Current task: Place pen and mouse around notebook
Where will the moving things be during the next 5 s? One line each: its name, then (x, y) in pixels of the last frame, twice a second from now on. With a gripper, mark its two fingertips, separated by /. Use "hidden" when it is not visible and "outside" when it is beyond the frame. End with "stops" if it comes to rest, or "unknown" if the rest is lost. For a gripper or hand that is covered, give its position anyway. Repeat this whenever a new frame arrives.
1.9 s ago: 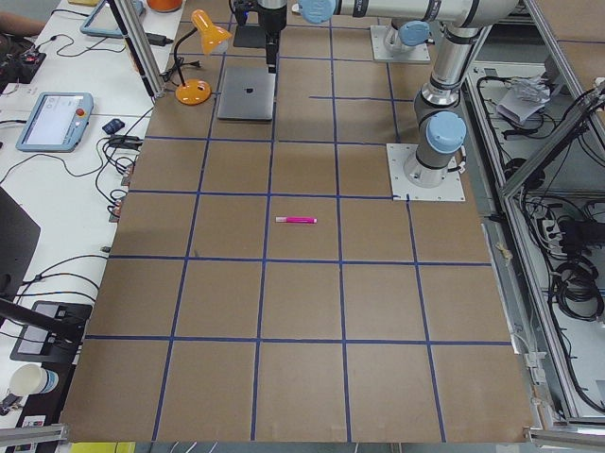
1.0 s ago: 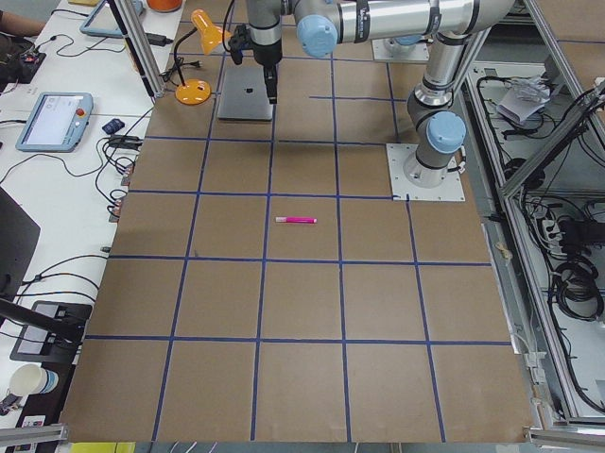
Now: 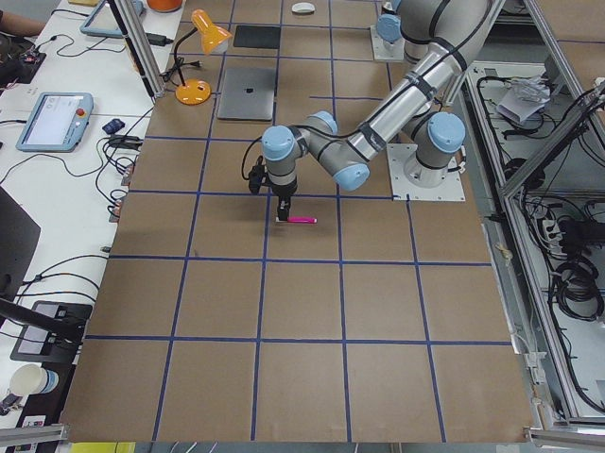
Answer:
pink pen: (296, 220) (296, 220) (296, 218) (298, 200) (299, 181) (301, 154) (301, 130) (300, 112) (300, 94) (304, 94) (306, 97)
white computer mouse: (302, 8) (302, 8) (302, 8) (302, 7) (302, 6) hidden hidden hidden (254, 30) stops
robot's left gripper: (286, 221)/(289, 198) (288, 231)/(290, 209) (292, 228)/(291, 214) (292, 223)/(292, 219) (292, 196)/(291, 192) (301, 153)/(298, 150) (307, 119)/(303, 118) (304, 98)/(300, 97) (302, 95)/(298, 95) (306, 97)/(302, 97) (309, 101)/(304, 101)
robot's right gripper: outside (304, 4)/outside (305, 12)/(301, 3) (305, 15)/(302, 7) (305, 14)/(303, 7) (298, 4)/outside (271, 10)/(271, 3) (257, 36)/(259, 29) stops

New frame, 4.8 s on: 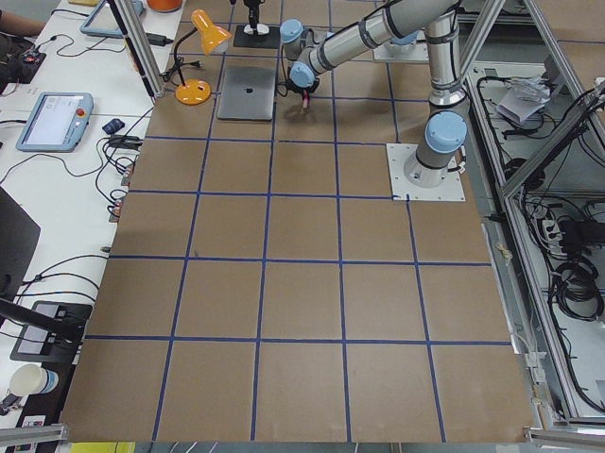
robot's left gripper: (309, 99)/(305, 99) (308, 105)/(301, 105) (309, 99)/(289, 96) (305, 93)/(285, 86) (301, 92)/(286, 79) (301, 87)/(293, 70) (295, 85)/(295, 67) (288, 77)/(294, 59) (287, 75)/(291, 57) stops
robot's right gripper: (257, 36)/(258, 29) (256, 37)/(258, 29) (254, 35)/(256, 24) (256, 9)/outside outside outside stops

